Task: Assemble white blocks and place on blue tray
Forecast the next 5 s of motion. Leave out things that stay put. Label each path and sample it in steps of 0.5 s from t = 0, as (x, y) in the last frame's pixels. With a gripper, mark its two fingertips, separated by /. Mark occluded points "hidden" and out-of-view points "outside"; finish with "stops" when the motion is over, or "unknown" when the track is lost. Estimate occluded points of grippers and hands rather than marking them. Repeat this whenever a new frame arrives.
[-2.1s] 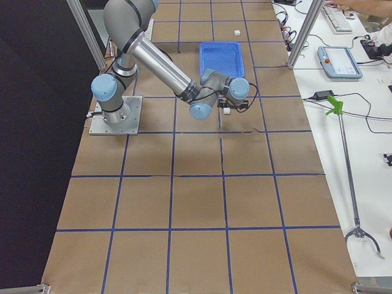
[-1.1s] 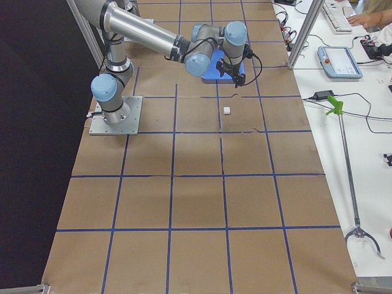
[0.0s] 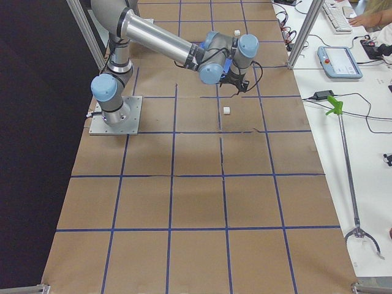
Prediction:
small white block: (227, 111) (227, 111) (227, 111) (227, 111) (227, 111) (230, 110) (234, 101) (229, 86) (221, 69) (224, 75) (228, 84)
left gripper: (221, 86)/(238, 94) (219, 105)/(237, 108) (220, 108)/(235, 110) (222, 110)/(233, 111) (223, 112)/(231, 112) (227, 111)/(235, 111) (230, 101)/(238, 101) (225, 86)/(233, 86) (217, 70)/(224, 70) (220, 76)/(228, 76) (224, 84)/(233, 84)
right gripper: outside outside outside outside (236, 35)/(238, 29) (236, 36)/(238, 31) (237, 35)/(238, 30) (232, 32)/(235, 28) (224, 29)/(228, 27) (220, 33)/(225, 32) (216, 37)/(223, 37)

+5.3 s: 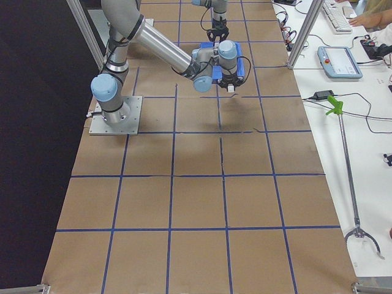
small white block: (231, 88) (231, 91) (231, 94) (228, 84) (224, 72) (221, 61) stops
small white block: (217, 39) (217, 45) (217, 50) hidden hidden hidden hidden hidden hidden hidden hidden
left gripper: (227, 89)/(235, 89) (227, 92)/(235, 92) (227, 95)/(235, 95) (224, 85)/(232, 85) (221, 73)/(228, 73) (217, 61)/(225, 61) stops
right gripper: (214, 40)/(221, 40) (214, 45)/(221, 45) (214, 50)/(221, 50) (210, 39)/(218, 37) (206, 26)/(215, 22) (202, 13)/(212, 7) (201, 5)/(208, 0) outside outside outside outside

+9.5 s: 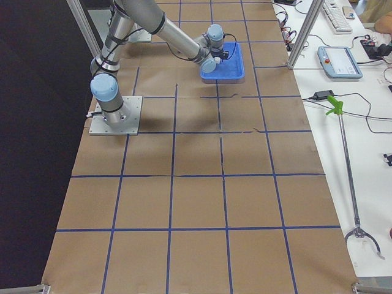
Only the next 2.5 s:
left gripper: (212, 60)/(223, 61) (212, 59)/(224, 60) (216, 57)/(227, 60) (222, 55)/(233, 61) (222, 54)/(231, 58) (215, 54)/(220, 51)

